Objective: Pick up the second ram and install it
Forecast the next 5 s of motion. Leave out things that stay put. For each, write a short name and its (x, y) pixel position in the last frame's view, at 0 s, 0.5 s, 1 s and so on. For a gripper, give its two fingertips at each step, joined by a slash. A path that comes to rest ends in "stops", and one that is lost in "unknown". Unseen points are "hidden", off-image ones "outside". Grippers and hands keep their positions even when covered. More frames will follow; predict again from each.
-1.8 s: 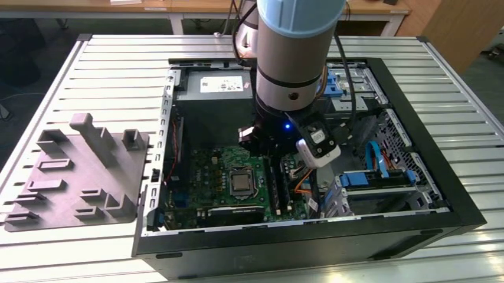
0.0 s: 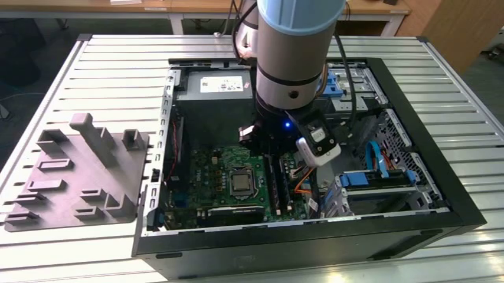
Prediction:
gripper: (277, 165)/(277, 165) (276, 163)/(276, 163) (276, 159)/(276, 159) (275, 155)/(275, 155) stops

